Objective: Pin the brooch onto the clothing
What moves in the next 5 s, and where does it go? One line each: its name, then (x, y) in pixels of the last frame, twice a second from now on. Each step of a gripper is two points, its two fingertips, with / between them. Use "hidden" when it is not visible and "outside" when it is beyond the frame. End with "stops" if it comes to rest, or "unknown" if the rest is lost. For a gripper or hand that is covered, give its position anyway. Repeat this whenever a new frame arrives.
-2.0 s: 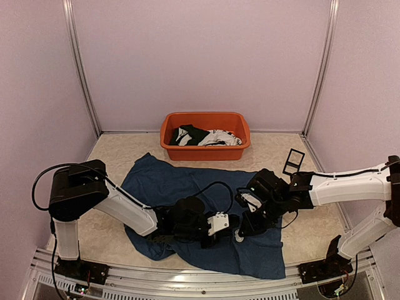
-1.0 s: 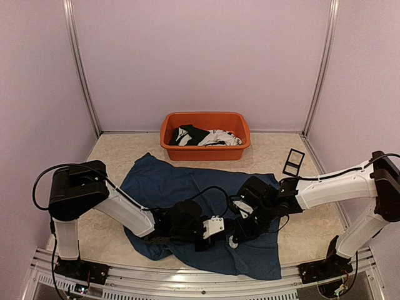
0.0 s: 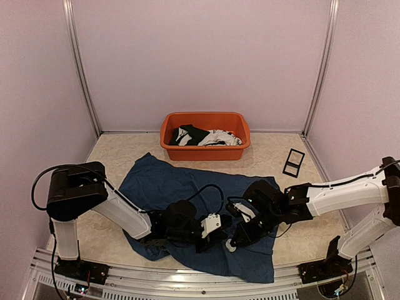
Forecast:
round white brooch: (231, 245) (232, 243) (233, 236) (235, 230) (236, 225) (235, 220) (233, 216) (230, 212) (230, 207) stops
dark blue shirt: (198, 218) (198, 218) (197, 216) (197, 215) (196, 214) (195, 213) (194, 212) stops
robot's left gripper: (228, 238)/(228, 238) (230, 237)/(230, 237) (233, 229)/(233, 229) (233, 220)/(234, 221) (233, 218)/(234, 219) (228, 221)/(229, 221) (225, 223)/(225, 223) (221, 218)/(224, 225) (224, 203)/(231, 218) (223, 199)/(232, 218) (202, 182)/(217, 207)
robot's right gripper: (231, 245)/(231, 245) (231, 244)/(231, 244) (234, 236)/(234, 236) (238, 224)/(238, 224) (239, 220)/(239, 220) (235, 221)/(235, 221) (231, 222)/(231, 222) (231, 220)/(231, 220) (232, 207)/(232, 207) stops

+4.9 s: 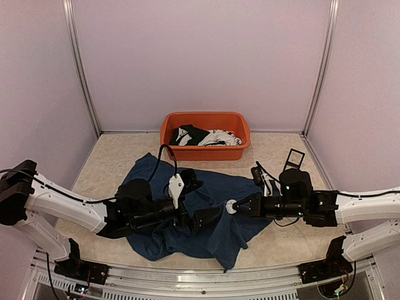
round white brooch: (232, 206) (232, 207) (232, 207) (231, 209) (230, 209) (230, 209) (230, 209) (227, 210) (224, 211) stops
robot's left gripper: (203, 184)/(219, 209) (210, 202)/(217, 217) (215, 209)/(218, 215) (218, 211)/(219, 211) (220, 211)/(221, 214) (220, 207)/(222, 213) (221, 212)/(223, 216) (222, 214)/(222, 214) (222, 214)/(222, 214) (223, 216)/(223, 216) (224, 219)/(224, 219)
robot's right gripper: (234, 205)/(234, 205) (234, 205)/(235, 205) (234, 206)/(234, 206) (233, 208)/(233, 208) (232, 208)/(232, 208) (232, 209)/(232, 209) (232, 208)/(232, 208) (230, 210)/(230, 210) (225, 211)/(225, 211) stops

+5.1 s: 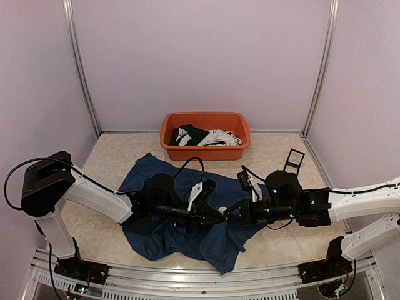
round white brooch: (223, 213) (226, 209) (225, 211) (224, 212) (223, 214) (220, 215) (218, 216) (217, 218) (217, 218) (218, 218) (222, 216)
robot's left gripper: (224, 219)/(224, 219) (221, 216)/(222, 222) (208, 202)/(211, 218) (206, 200)/(209, 218) (208, 201)/(209, 218) (211, 202)/(211, 217) (212, 205)/(212, 218) (213, 205)/(212, 218) (213, 209)/(212, 219) (213, 208)/(212, 220) (207, 201)/(206, 218)
robot's right gripper: (224, 214)/(224, 214) (228, 209)/(228, 209) (231, 206)/(231, 206) (227, 210)/(227, 210) (225, 213)/(225, 213) (222, 215)/(222, 215) (220, 216)/(220, 216) (218, 218)/(218, 218) (216, 218)/(216, 218) (216, 219)/(216, 219) (223, 216)/(223, 216)

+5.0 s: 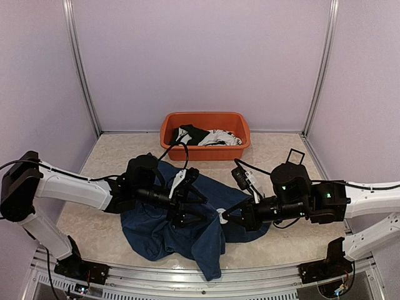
round white brooch: (222, 216) (217, 226) (216, 226) (216, 225) (220, 224) (220, 209) (224, 202) stops
robot's left gripper: (207, 201)/(206, 218) (212, 201)/(206, 217) (215, 211)/(208, 221) (215, 219)/(210, 225) (215, 221)/(215, 222) (215, 208)/(215, 209) (218, 202)/(218, 203) stops
robot's right gripper: (223, 216)/(223, 216) (218, 226)/(218, 226) (217, 226)/(217, 226) (216, 226)/(216, 226) (218, 223)/(223, 219) (236, 215)/(252, 202) (229, 202)/(243, 193) (225, 206)/(230, 201) (225, 201)/(229, 197) (225, 201)/(227, 199) (225, 199)/(225, 199)

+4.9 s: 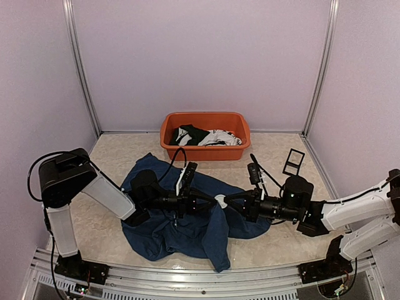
round white brooch: (221, 201) (222, 208) (223, 227) (221, 227) (219, 226) (219, 226) (219, 226) (219, 226) (220, 227) stops
robot's left gripper: (216, 202)/(216, 202) (207, 199)/(207, 206) (209, 199)/(205, 208) (214, 215)/(206, 225) (217, 224)/(209, 234) (217, 226)/(212, 233) (214, 222)/(207, 230) (216, 225)/(212, 230) (217, 227)/(213, 231) (218, 229)/(217, 230) (220, 227)/(219, 229)
robot's right gripper: (225, 199)/(225, 199) (226, 204)/(226, 204) (226, 223)/(226, 223) stops

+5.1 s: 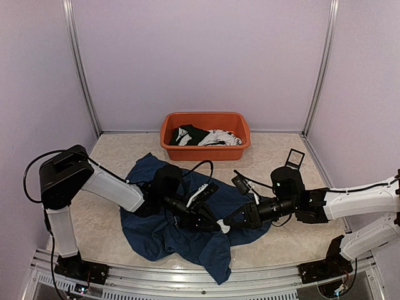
round white brooch: (223, 226) (225, 222) (228, 216) (228, 214) (228, 213) (228, 214) (228, 213) (228, 214) (228, 215) (226, 216) (225, 219)
robot's left gripper: (221, 226)/(219, 228) (222, 222)/(222, 223) (225, 218)/(225, 219) (226, 215)/(226, 216) (225, 216)/(225, 216) (225, 216)/(225, 217) (225, 216)/(225, 216) (225, 216)/(225, 216) (225, 217)/(225, 217) (224, 219)/(224, 219) (222, 222)/(222, 222)
robot's right gripper: (224, 222)/(224, 222) (226, 218)/(226, 218) (230, 215)/(232, 213) (228, 217)/(237, 204) (226, 222)/(235, 207) (228, 221)/(236, 208) (229, 219)/(234, 210) (230, 218)/(234, 210) (231, 216)/(233, 212) (230, 216)/(231, 214) (227, 217)/(227, 217)

